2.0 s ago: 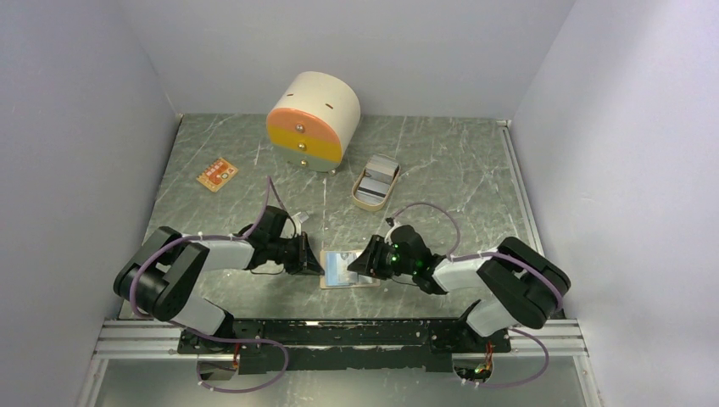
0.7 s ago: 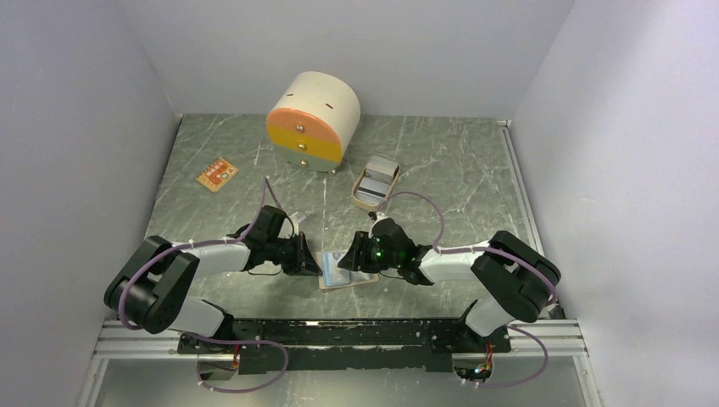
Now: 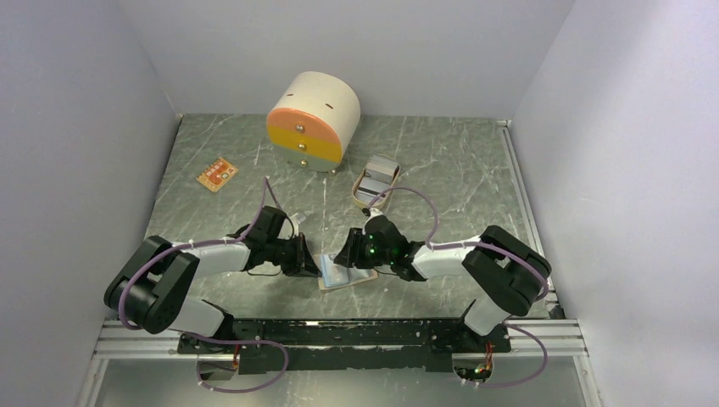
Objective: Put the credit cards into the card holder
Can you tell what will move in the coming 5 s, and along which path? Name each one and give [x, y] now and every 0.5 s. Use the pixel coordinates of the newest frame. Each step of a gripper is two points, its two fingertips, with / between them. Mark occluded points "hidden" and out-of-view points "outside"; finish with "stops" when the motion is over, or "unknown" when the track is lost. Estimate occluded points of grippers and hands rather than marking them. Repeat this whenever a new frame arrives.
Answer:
white patterned credit card: [336, 269] [335, 269] [334, 269] [334, 267] [333, 262] [332, 259] [334, 258] [334, 256] [331, 257] stops
robot's left gripper: [321, 274]/[321, 274] [320, 275]/[321, 275] [320, 275]/[320, 275] [319, 272]/[320, 272] [320, 265]/[320, 265] [320, 259]/[324, 259] [323, 256]/[327, 255] [328, 254]/[328, 254] [320, 256]/[321, 255] stops

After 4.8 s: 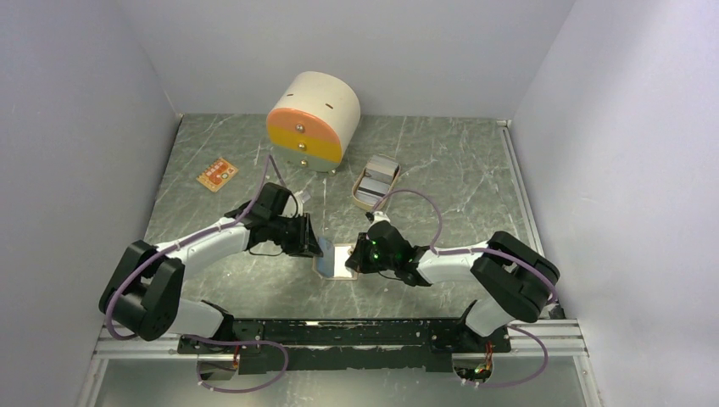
robot's left gripper: [319, 255]/[323, 254] [321, 255]/[322, 255] [326, 255]/[326, 254] [331, 257]/[331, 257] [334, 257]/[335, 257] [328, 256]/[329, 256] [317, 260]/[323, 258] [321, 260]/[326, 258] stops
robot's right gripper: [346, 263]/[348, 263] [346, 263]/[347, 263] [344, 263]/[345, 263] [342, 262]/[344, 262] [342, 262]/[347, 262] [352, 246]/[363, 245] [367, 204]/[387, 200] [376, 178]/[394, 167] [381, 178]/[395, 164] stops

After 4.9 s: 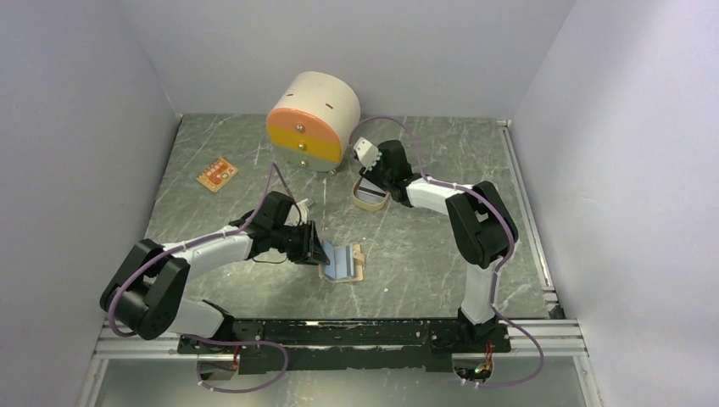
robot's right gripper: [380, 175]/[390, 162] [382, 172]/[389, 163] [383, 171]/[386, 167] [382, 172]/[382, 172] [384, 168]/[385, 167] [387, 162]/[387, 162] [389, 159]/[392, 157] [385, 167]/[392, 159] stops

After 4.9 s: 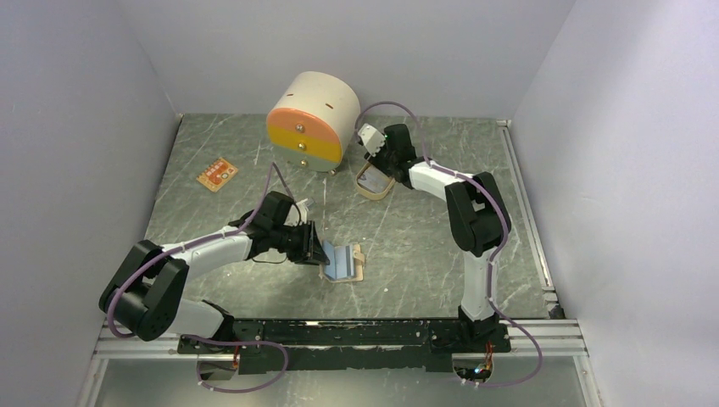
orange credit card: hidden [381, 169] [382, 168] [383, 166] [383, 157] [374, 207] [340, 245] [338, 256] [338, 259] stops
robot's left gripper: [324, 262]/[329, 261] [324, 263]/[329, 262] [324, 263]/[329, 262] [324, 264]/[328, 262] [317, 263]/[323, 261] [312, 264]/[319, 262] [309, 264]/[315, 262] [307, 269]/[310, 268] stops
robot's right gripper: [383, 163]/[390, 154] [384, 160]/[389, 155] [384, 159]/[385, 158] [385, 153]/[385, 153] [384, 154]/[384, 154] [376, 206]/[376, 206] [342, 243]/[342, 243] [339, 253]/[341, 253] [340, 255]/[340, 255] stops

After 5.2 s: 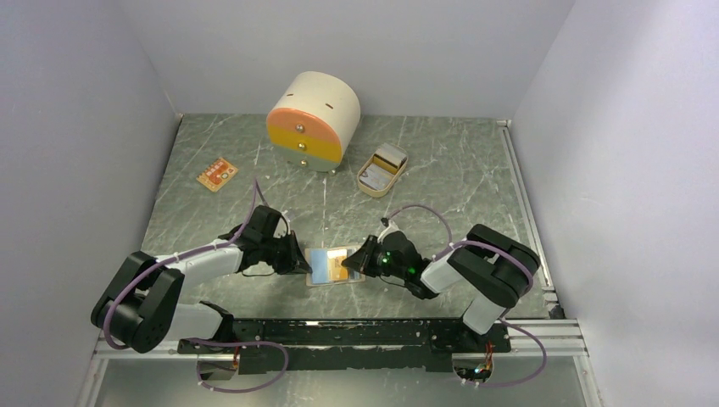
robot's left gripper: [310, 270]/[311, 270] [311, 270]/[311, 270] [312, 271]/[312, 271] [313, 270]/[313, 270] [314, 269]/[314, 269] [318, 263]/[318, 263] [316, 262]/[316, 262] [319, 260]/[322, 259] [322, 259]/[323, 259] [327, 259]/[327, 259] [330, 260]/[330, 260]
robot's right gripper: [343, 262]/[344, 263] [337, 262]/[343, 263] [338, 259]/[346, 260] [330, 263]/[338, 264] [325, 264]/[333, 265] [333, 266]/[342, 266] [340, 264]/[342, 264] [337, 266]/[339, 266] stops

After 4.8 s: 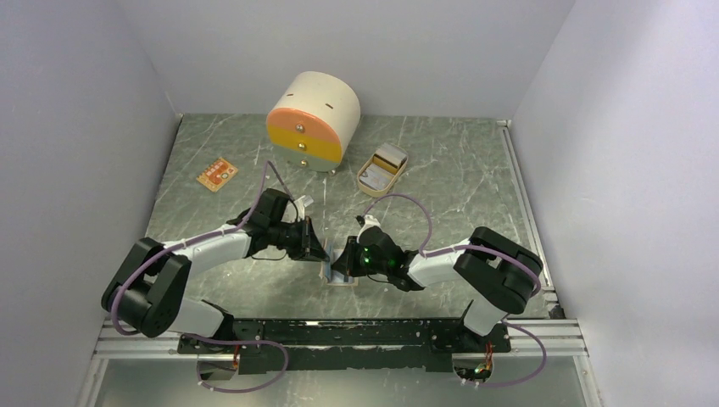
robot's right gripper: [333, 266]/[336, 266] [333, 266]/[338, 266] [350, 251]/[360, 250] [361, 204]/[381, 201] [387, 162]/[410, 155] [383, 159]/[402, 147] [383, 165]/[400, 151] [386, 163]/[400, 151] [389, 159]/[400, 149] stops

